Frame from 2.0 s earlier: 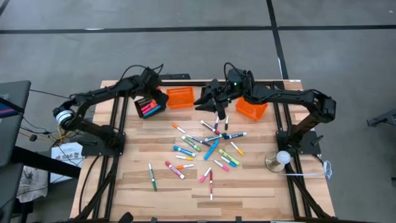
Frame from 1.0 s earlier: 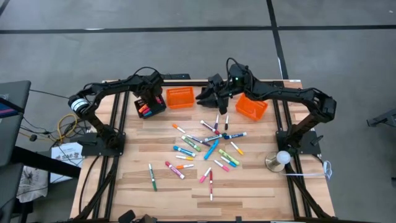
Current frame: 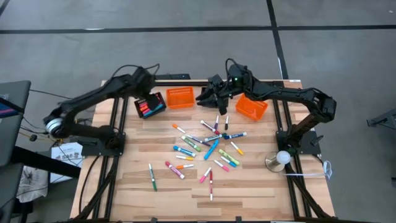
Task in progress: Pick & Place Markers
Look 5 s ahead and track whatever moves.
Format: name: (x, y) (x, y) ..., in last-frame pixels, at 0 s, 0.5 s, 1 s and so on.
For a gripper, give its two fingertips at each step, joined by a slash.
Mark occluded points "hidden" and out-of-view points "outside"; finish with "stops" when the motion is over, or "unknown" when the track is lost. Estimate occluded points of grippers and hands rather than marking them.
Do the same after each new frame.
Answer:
robot's left gripper: (151, 92)/(156, 98) (149, 89)/(153, 95) (141, 94)/(144, 99) (148, 94)/(151, 99) (153, 95)/(155, 100) (153, 95)/(155, 100) (154, 96)/(156, 102) (155, 101)/(157, 106) (158, 111)/(158, 118) (161, 128)/(160, 135) (167, 133)/(166, 140)
robot's right gripper: (197, 103)/(196, 100) (199, 118)/(197, 114) (217, 113)/(215, 109) (237, 128)/(236, 124) (240, 134)/(240, 130) (242, 133)/(242, 129) (239, 141)/(238, 136) (237, 143)/(236, 139) (241, 144)/(240, 140) (244, 140)/(243, 136) (243, 131)/(243, 128)

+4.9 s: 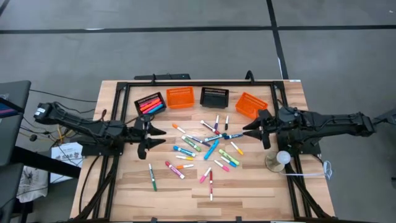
robot's left gripper: (167, 133)/(166, 140) (167, 133)/(166, 140) (167, 133)/(166, 140) (167, 133)/(166, 140) (167, 133)/(166, 140) (168, 134)/(167, 141) (180, 143)/(180, 149) (191, 152)/(190, 158) (194, 147)/(193, 153) (191, 137)/(191, 144) (173, 132)/(172, 139)
robot's right gripper: (243, 133)/(243, 129) (244, 129)/(243, 125) (243, 127)/(243, 123) (239, 133)/(238, 129) (236, 128)/(235, 125) (233, 130)/(233, 126) (233, 130)/(233, 126) (233, 130)/(233, 126) (233, 130)/(233, 126) (231, 138)/(230, 134) (219, 145)/(218, 140)

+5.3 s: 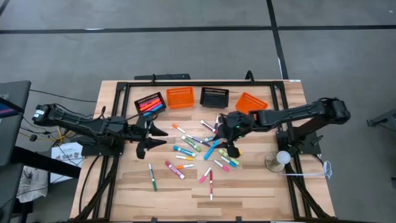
blue highlighter: (212, 149) (212, 149) (212, 149) (212, 149) (212, 149) (213, 148) (210, 146) (198, 142) (180, 136) (169, 127) (165, 121)
robot's left gripper: (168, 135)/(167, 142) (167, 137)/(166, 144) (167, 137)/(165, 144) (167, 137)/(165, 144) (167, 137)/(165, 144) (167, 137)/(165, 144) (167, 137)/(165, 144) (167, 136)/(165, 143) (167, 135)/(165, 142) (164, 125)/(163, 132) (163, 118)/(162, 126)
robot's right gripper: (213, 148)/(212, 142) (212, 152)/(210, 145) (215, 152)/(212, 145) (213, 151)/(211, 144) (215, 151)/(213, 145) (216, 149)/(216, 147) (213, 146)/(213, 145) (202, 143)/(201, 142) (183, 141)/(182, 139) (171, 130)/(171, 128) (167, 125)/(167, 124)

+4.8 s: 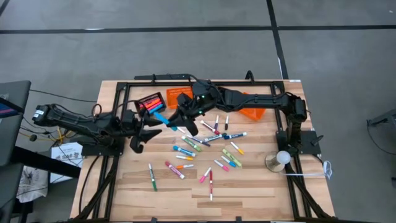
blue highlighter: (165, 121) (164, 120) (164, 119) (163, 118) (163, 115) (161, 116) (162, 110) (158, 105) (154, 107) (153, 109) (152, 111)
robot's left gripper: (163, 122)/(162, 130) (165, 115)/(164, 123) (166, 114)/(166, 118) (166, 114)/(166, 117) (165, 112)/(165, 115) (165, 115)/(166, 117) (166, 107)/(167, 109) (161, 106)/(162, 108) (153, 100)/(154, 102) (152, 103)/(153, 105) (151, 100)/(154, 105)
robot's right gripper: (167, 125)/(167, 124) (166, 124)/(166, 122) (166, 123)/(165, 121) (166, 124)/(165, 119) (171, 127)/(169, 121) (183, 118)/(182, 112) (199, 114)/(199, 109) (212, 115)/(213, 110) (212, 118)/(213, 113) (215, 116)/(216, 110) (215, 115)/(216, 109)

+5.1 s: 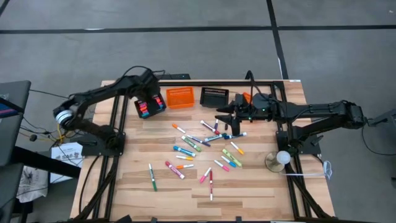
light green highlighter: (232, 158) (232, 158) (232, 158) (232, 158) (232, 158) (232, 158) (232, 158) (232, 155) (231, 153) (225, 145) (218, 134)
robot's left gripper: (151, 97)/(155, 103) (155, 89)/(159, 95) (167, 105)/(167, 112) (164, 113)/(164, 119) (153, 115)/(152, 121) stops
robot's right gripper: (215, 116)/(216, 110) (216, 117)/(217, 112) (217, 127)/(218, 121) (232, 149)/(233, 145) (234, 158)/(235, 153) (233, 161)/(234, 155) (231, 160)/(234, 155) (230, 154)/(232, 149) (229, 153)/(229, 152) (223, 149)/(224, 148) (213, 130)/(212, 129)

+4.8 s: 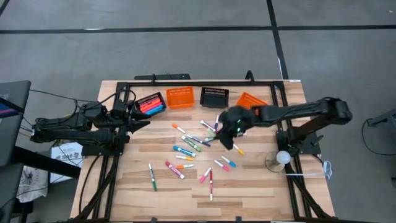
light green highlighter: (219, 137) (217, 131) (207, 132) (193, 127) (180, 122) (170, 118) (170, 119) (170, 120) (169, 120) (168, 115) (167, 111)
robot's left gripper: (152, 117)/(151, 122) (153, 117)/(152, 122) (158, 117)/(157, 122) (163, 118)/(161, 124) (165, 118)/(163, 124) (165, 116)/(164, 122) (171, 114)/(169, 122) (170, 116)/(169, 118) (170, 115)/(169, 118) (168, 111)/(168, 113) (166, 107)/(166, 110)
robot's right gripper: (214, 137)/(214, 136) (216, 135)/(215, 133) (205, 133)/(204, 131) (182, 120)/(182, 119) (169, 120)/(169, 119) (168, 120)/(168, 118) (168, 121)/(168, 119) (168, 121)/(168, 120) (169, 122)/(168, 119) (175, 125)/(173, 121) (175, 121)/(173, 117)

